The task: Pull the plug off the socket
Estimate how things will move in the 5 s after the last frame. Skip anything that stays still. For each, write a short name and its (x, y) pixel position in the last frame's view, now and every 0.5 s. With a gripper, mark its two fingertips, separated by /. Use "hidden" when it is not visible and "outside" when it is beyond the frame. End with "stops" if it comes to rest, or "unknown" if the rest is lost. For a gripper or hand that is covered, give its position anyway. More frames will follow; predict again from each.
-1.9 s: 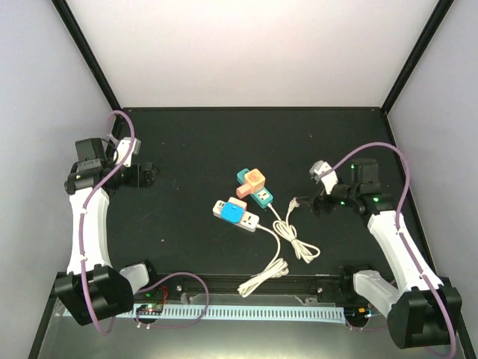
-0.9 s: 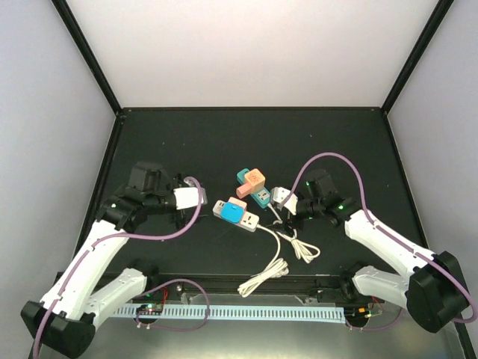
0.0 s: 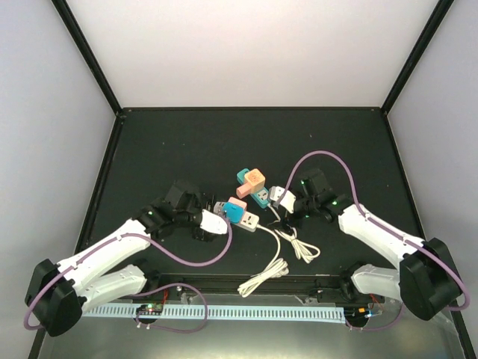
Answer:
pink cube adapter: (236, 208) (236, 209) (237, 209) (237, 209) (236, 211) (234, 217) (231, 218) stops
white power strip: (236, 215) (236, 216) (236, 216) (236, 217) (235, 219) (232, 222) (232, 224) stops
left gripper: (214, 194)/(211, 232) (225, 197)/(219, 228) (233, 199)/(226, 224) (234, 203)/(229, 223) (233, 206)/(229, 223) (232, 208)/(230, 223) (234, 206)/(232, 221) stops
right gripper: (267, 223)/(269, 227) (267, 223)/(269, 227) (266, 223)/(268, 227) (265, 222)/(267, 226) (264, 220)/(266, 224) (254, 215)/(257, 223) (241, 218)/(244, 230) (237, 218)/(239, 230) (232, 219)/(234, 230) (229, 219)/(230, 230) (227, 219)/(228, 229)

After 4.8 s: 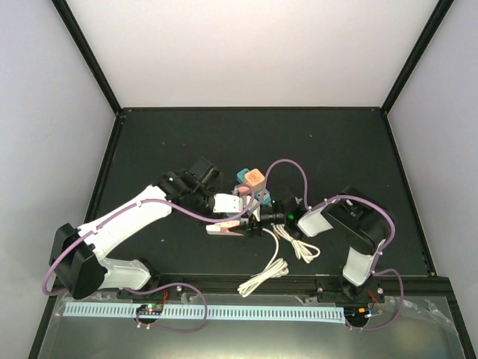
blue plug adapter: (234, 212) (232, 210) hidden hidden (217, 215) (218, 214) (219, 213) (223, 195) (230, 167) (227, 157) (223, 160)
left gripper: (235, 205)/(232, 218) (233, 203)/(231, 216) (222, 201)/(220, 216) (216, 204)/(215, 219) (213, 206)/(212, 223) (214, 201)/(213, 223) (214, 198)/(213, 224) (209, 182)/(214, 214) (204, 170)/(214, 205) (207, 174)/(218, 210) (214, 171)/(226, 207)
right gripper: (228, 219)/(229, 230) (226, 218)/(227, 228) (227, 217)/(228, 227) (225, 214)/(226, 220) (227, 206)/(229, 220) (226, 205)/(227, 219) (225, 206)/(225, 216) (228, 193)/(228, 196) (236, 166)/(236, 169) (235, 155)/(235, 158) (231, 157)/(231, 160)

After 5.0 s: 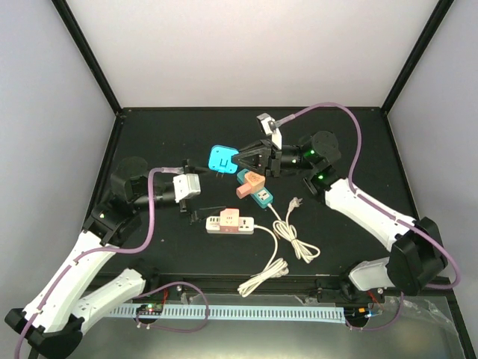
blue plug adapter: (223, 160) (218, 160) (217, 160) (215, 161) (214, 168) (214, 175) (214, 177) (214, 180) (216, 189) stops
left gripper: (214, 171)/(226, 207) (218, 175)/(225, 210) (219, 172)/(225, 206) (216, 164)/(226, 197) (215, 163)/(226, 195) (215, 176)/(221, 210) (219, 180)/(223, 212) (220, 177)/(225, 206) (207, 160)/(216, 187) (208, 178)/(213, 195) (209, 189)/(212, 199)
right gripper: (232, 157)/(232, 160) (226, 157)/(226, 160) (224, 157)/(224, 161) (223, 159)/(223, 162) (221, 166)/(221, 169) (220, 173)/(220, 176) (220, 174)/(220, 177) (220, 178)/(220, 181) (221, 187)/(222, 190) (224, 192)/(224, 195) (225, 185)/(226, 193)

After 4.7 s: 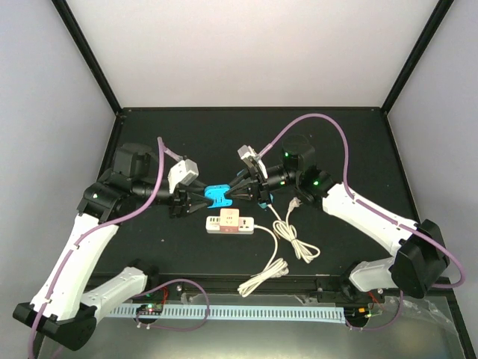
blue plug adapter: (218, 196) (214, 191) hidden hidden hidden hidden hidden hidden hidden hidden (142, 169)
left gripper: (211, 188)/(214, 201) (208, 190)/(210, 197) (190, 186)/(193, 190) (164, 178)/(166, 181) (150, 173)/(153, 176) (143, 170)/(147, 174) (146, 170)/(154, 176) (158, 172)/(168, 180) (188, 178)/(193, 190) (211, 195)/(213, 211) (230, 210)/(229, 229)
right gripper: (225, 193)/(225, 197) (226, 180)/(227, 191) (235, 173)/(235, 190) (249, 172)/(245, 193) (256, 179)/(250, 200) (258, 180)/(251, 203) (258, 180)/(251, 203) (258, 181)/(251, 206) (258, 189)/(253, 215) (258, 197)/(254, 220) (257, 206)/(254, 226)

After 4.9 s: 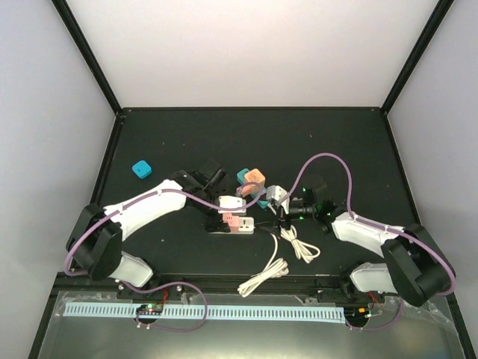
pink cube adapter: (230, 220) (228, 221) (224, 223) (221, 226) (221, 227) (221, 227) (218, 227) (214, 226) (203, 221) (191, 215) (176, 207)
white power strip: (230, 225) (228, 226) (224, 228) (220, 230) (221, 232) (221, 232) (218, 232) stops
left gripper: (230, 209)/(229, 229) (229, 212)/(228, 228) (225, 215)/(224, 229) (221, 217)/(221, 232) (222, 218)/(222, 233) (221, 218)/(222, 233) (219, 218)/(220, 233) (216, 218)/(216, 233) (204, 212)/(204, 227) (193, 207)/(192, 222) (178, 200)/(177, 215)
right gripper: (258, 205)/(255, 225) (250, 216)/(247, 234) (242, 223)/(241, 240) (236, 223)/(236, 240) (233, 223)/(233, 240) (231, 223)/(231, 240) (228, 223)/(228, 239) stops

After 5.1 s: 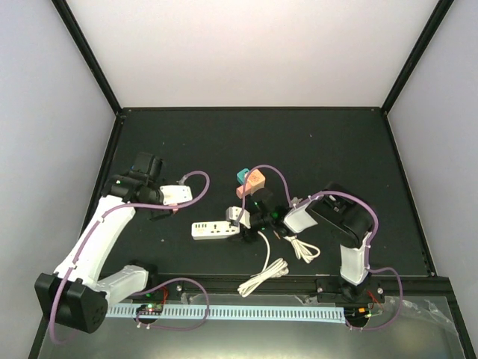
pink cube adapter: (171, 204) hidden hidden hidden hidden hidden (132, 192) stops
left gripper: (173, 197)/(173, 212) (152, 190)/(152, 205) (139, 186)/(141, 201) (135, 185)/(138, 202) (136, 183)/(141, 202) (142, 181)/(147, 200) (154, 178)/(157, 195) (177, 186)/(181, 203) (194, 206)/(198, 222) (202, 217)/(204, 233) (204, 214)/(206, 229)
right gripper: (228, 221)/(227, 238) (230, 221)/(229, 238) (231, 221)/(231, 239) (232, 221)/(231, 239) (232, 221)/(231, 239) (232, 221)/(231, 239) (232, 221)/(231, 239) (231, 220)/(229, 238) (238, 206)/(235, 223) (248, 194)/(244, 206) (255, 190)/(252, 198)

